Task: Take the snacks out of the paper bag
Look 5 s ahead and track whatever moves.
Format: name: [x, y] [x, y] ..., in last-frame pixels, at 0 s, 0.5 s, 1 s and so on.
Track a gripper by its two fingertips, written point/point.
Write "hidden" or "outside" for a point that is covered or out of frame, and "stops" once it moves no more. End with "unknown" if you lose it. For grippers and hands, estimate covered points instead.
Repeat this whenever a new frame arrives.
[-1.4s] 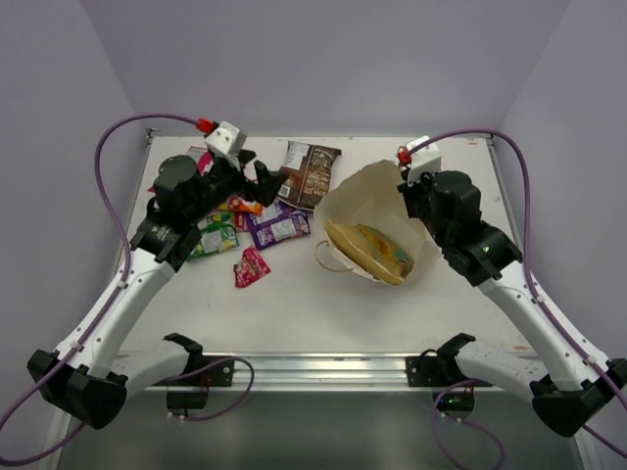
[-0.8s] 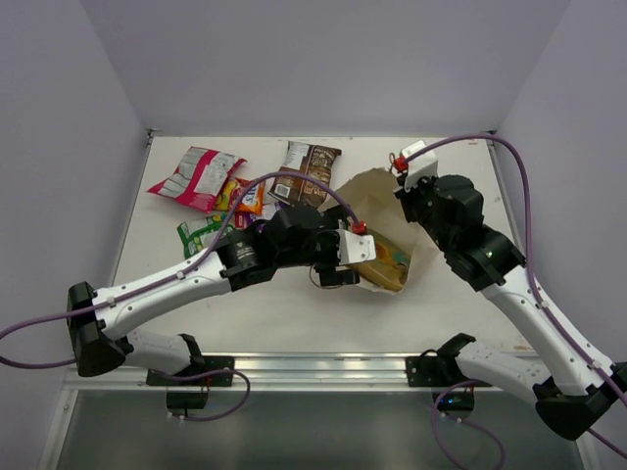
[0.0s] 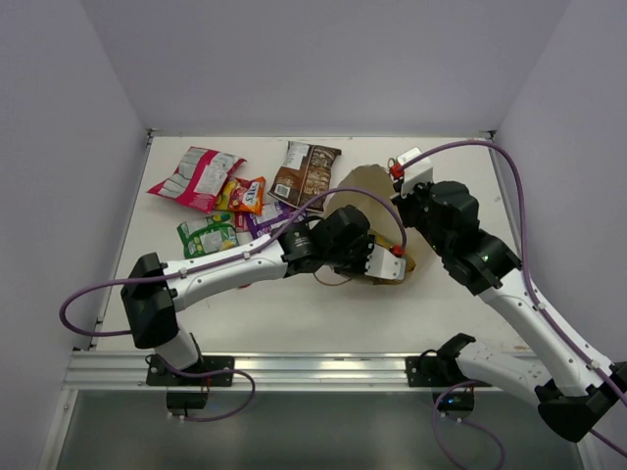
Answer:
paper bag with handles: [380, 225] [380, 224] [377, 221] [387, 217] [401, 213] [412, 211] [411, 210] [418, 194] [429, 169] [431, 175] [432, 176]
large tan chip bag: [374, 257] [352, 209] [291, 123] [275, 138] [315, 201] [310, 246] [317, 266] stops
robot's left gripper: [366, 258]/[366, 258] [352, 200]/[352, 200] [261, 118]/[261, 118] [189, 108]/[189, 108] [305, 210]/[305, 210] [277, 239]/[278, 239] [276, 270]/[285, 269] [260, 263]/[291, 262] [248, 255]/[281, 256] [248, 253]/[281, 255] [248, 243]/[281, 245]
robot's right gripper: [398, 190]/[398, 190] [399, 190]/[399, 190] [402, 190]/[402, 190] [411, 193]/[411, 193] [440, 190]/[440, 190] [441, 189]/[441, 189] [444, 186]/[444, 186] [457, 152]/[457, 152] [469, 150]/[469, 150] [467, 160]/[478, 166] [457, 152]/[493, 167]

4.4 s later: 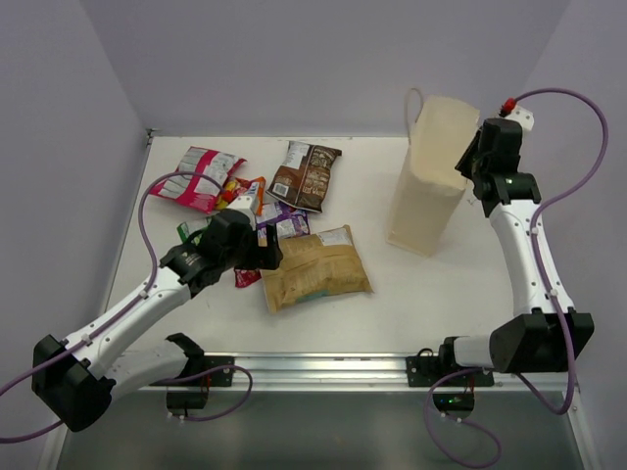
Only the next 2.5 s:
robot's left gripper: [248, 254]/[281, 255] [248, 246]/[281, 248] [223, 202]/[262, 204] [90, 184]/[142, 179] [70, 214]/[122, 208] [91, 217]/[141, 211]
robot's right gripper: [467, 160]/[476, 164] [459, 154]/[493, 170] [476, 148]/[519, 159] [524, 215]/[581, 215] [529, 254]/[587, 252] [523, 252]/[579, 249]

